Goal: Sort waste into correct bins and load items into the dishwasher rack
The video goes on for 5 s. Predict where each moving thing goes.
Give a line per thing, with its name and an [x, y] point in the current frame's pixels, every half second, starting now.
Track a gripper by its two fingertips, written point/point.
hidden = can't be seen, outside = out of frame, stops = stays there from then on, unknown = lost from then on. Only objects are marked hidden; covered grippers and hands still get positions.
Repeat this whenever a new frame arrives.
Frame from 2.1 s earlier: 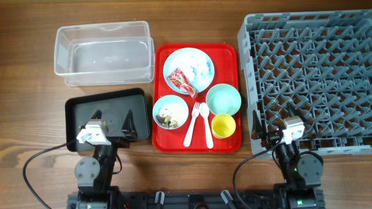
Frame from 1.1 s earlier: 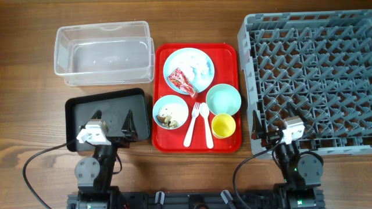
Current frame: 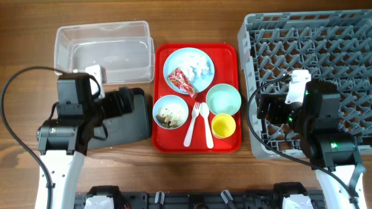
crumpled white tissue: [199, 63] [199, 63] hidden hidden [124, 62] [124, 62] hidden hidden [124, 62] stops
crumpled white tissue: [186, 72] [186, 72] [186, 72] [186, 72] [186, 72] hidden hidden [94, 63] stops
red snack wrapper: [182, 82] [182, 82] [182, 82] [182, 82] [182, 82] [178, 84] [178, 81] [180, 80] [179, 72] [157, 62] [118, 64]
robot's left gripper: [103, 102]/[132, 96] [180, 45]/[206, 50] [194, 63]/[208, 67] [173, 42]/[173, 42] [159, 48]/[174, 48] [190, 68]/[190, 68] [127, 40]/[130, 39] [172, 79]/[188, 75] [182, 80]/[182, 80] [123, 52]/[125, 51] [159, 87]/[176, 85]

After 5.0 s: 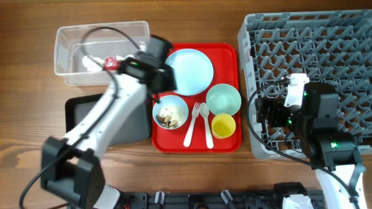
light blue bowl: [170, 112] [165, 110] [137, 104] [127, 107] [119, 99] [122, 96] [145, 102] [173, 108] stops
rice and food scraps: [170, 116] [166, 115] [134, 109] [119, 120] [117, 118] stops
yellow cup: [223, 126] [223, 126] [223, 126] [223, 126] [223, 126] [223, 126] [223, 126] [223, 126] [214, 106] [209, 80] [222, 84]
robot's left gripper: [153, 84]/[169, 81] [188, 115]/[188, 115] [151, 94]/[151, 94] [128, 96]/[128, 96] [111, 86]/[111, 86] [114, 86]/[114, 86] [184, 107]/[184, 107] [194, 96]/[205, 98] [213, 126]/[213, 126] [191, 76]/[191, 76] [217, 89]/[217, 89]
robot's right gripper: [256, 102]/[287, 101] [256, 102]/[287, 102] [256, 102]/[287, 102] [256, 102]/[287, 102] [256, 103]/[287, 102] [256, 103]/[287, 102] [256, 103]/[287, 102] [260, 99]/[292, 99] [261, 103]/[293, 103] [220, 98]/[235, 94] [217, 93]/[217, 85]

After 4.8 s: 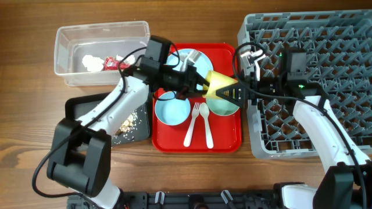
yellow cup: [221, 85] [223, 82] [229, 78] [276, 78] [367, 105] [363, 109] [368, 101] [371, 95] [371, 92] [371, 89] [371, 84]
robot's left gripper: [214, 90]/[214, 90] [218, 89]/[218, 89] [216, 89]/[218, 86] [141, 80]/[153, 75] [137, 80]/[150, 74] [137, 81]/[150, 75] [136, 82]/[149, 76] stops
robot's right gripper: [216, 93]/[219, 84] [217, 93]/[217, 85] [216, 87]/[218, 80] [275, 73]/[295, 77] [371, 96]/outside [364, 100]/outside outside outside outside outside outside

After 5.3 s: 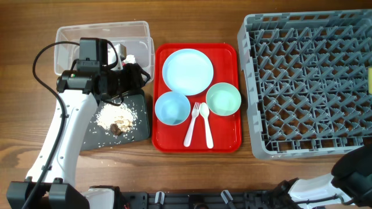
yellow cup: [371, 80] [371, 84] [371, 87] [366, 87] [359, 85] [347, 89] [335, 92] stops
mint green bowl: [223, 99] [223, 99] [223, 99] [223, 99] [223, 99] [223, 99] [223, 99] [219, 100] [230, 85] [311, 9] [353, 28]
robot's left gripper: [136, 83]/[149, 78] [136, 84]/[149, 78] [136, 84]/[149, 78] [136, 85]/[149, 79] [136, 85]/[149, 79] [136, 85]/[149, 79] [134, 87]/[149, 81] [127, 97]/[144, 90] stops
robot's right gripper: outside [365, 76]/outside outside outside outside [361, 78]/[362, 80] [306, 69]/[314, 75] [215, 84]/[234, 77] [230, 98]/[230, 98] [342, 10]/[342, 10] outside

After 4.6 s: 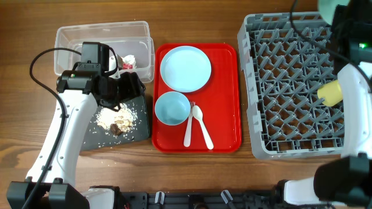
light blue bowl: [173, 108] [173, 108] [173, 108] [172, 110] [171, 111] [171, 111] [171, 111] [171, 111] [200, 79] [248, 26] [267, 35]
mint green bowl: [337, 6] [357, 33] hidden hidden [332, 48] hidden hidden [332, 48] stops
light blue plate: [185, 69] [185, 69] [185, 69] [185, 72] [206, 62] [296, 15] [316, 19] [311, 33] [309, 38] stops
robot's left gripper: [126, 97]/[145, 89] [126, 94]/[145, 86] [126, 94]/[145, 86] [126, 94]/[145, 86] [126, 94]/[145, 86] [126, 95]/[145, 87] [126, 94]/[145, 86] [113, 105]/[136, 94] [100, 110]/[125, 93] stops
robot's right gripper: [369, 8]/[369, 8] outside [327, 46]/[345, 46] [207, 59]/[222, 55] [216, 65]/[216, 65] outside [328, 33]/[329, 33] [252, 52]/[269, 49] [183, 117]/[191, 114] [273, 26]/[273, 26] [309, 27]/[309, 27]

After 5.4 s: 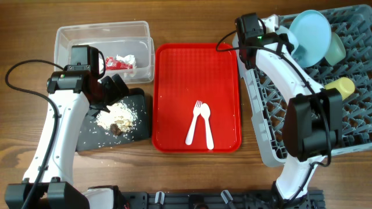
light blue bowl: [282, 41] hidden [273, 52] stops
white plastic spoon: [208, 126] [208, 126] [208, 126] [222, 111] [248, 94] [264, 102] [264, 102] hidden [266, 102] stops
white plastic fork: [194, 122] [194, 122] [194, 122] [194, 122] [194, 122] [194, 122] [201, 116] [235, 102] [267, 96] hidden hidden
robot's right gripper: [291, 48]/[291, 47] [233, 74]/[253, 69] [204, 124]/[220, 119] [217, 119]/[219, 119] [274, 91]/[275, 91] [226, 87]/[243, 85] [193, 122]/[200, 122] [245, 78]/[249, 77] [261, 96]/[271, 94] [268, 102]/[269, 102] [267, 111]/[267, 111]

